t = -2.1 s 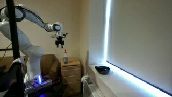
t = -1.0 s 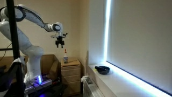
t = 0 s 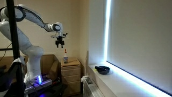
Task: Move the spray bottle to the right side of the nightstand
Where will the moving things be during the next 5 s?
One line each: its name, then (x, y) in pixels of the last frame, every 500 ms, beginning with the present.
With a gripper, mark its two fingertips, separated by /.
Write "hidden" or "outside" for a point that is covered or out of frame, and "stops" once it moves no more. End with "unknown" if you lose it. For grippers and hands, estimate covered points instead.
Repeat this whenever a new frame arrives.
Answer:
gripper: (62, 48)/(58, 48) (62, 48)/(58, 48) (64, 44)/(59, 44) (64, 40)/(59, 41) (63, 46)/(58, 46) (60, 49)/(56, 49) (61, 47)/(56, 47) (66, 47)/(63, 47) (65, 46)/(61, 45) (66, 47)/(62, 47) (64, 47)/(60, 46)

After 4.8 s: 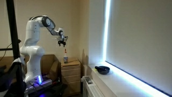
gripper: (64, 47)/(60, 46) (65, 46)/(61, 45) (65, 44)/(62, 43) (65, 46)/(62, 46) (61, 51)/(58, 52) (61, 47)/(59, 48) (60, 46)/(59, 47) (66, 45)/(65, 46) (71, 40)/(71, 40) (71, 41)/(70, 41) (70, 43)/(68, 42)

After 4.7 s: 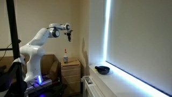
gripper: (70, 42)/(69, 41) (69, 45)/(67, 43) (66, 47)/(64, 46) (67, 49)/(64, 48) (69, 50)/(65, 49) (68, 50)/(64, 49) (68, 50)/(64, 49) (68, 51)/(64, 50) (67, 51)/(65, 50) (66, 50)/(65, 50) (68, 49)/(67, 49)

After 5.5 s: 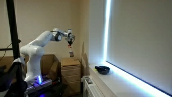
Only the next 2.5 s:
spray bottle with red nozzle: (71, 51) (72, 52) (75, 52) (76, 54) (76, 57) (76, 57)
gripper: (71, 46)/(70, 45) (71, 46)/(70, 46) (75, 46)/(75, 45) (76, 48)/(76, 48) (76, 51)/(75, 50) (76, 51)/(75, 50)

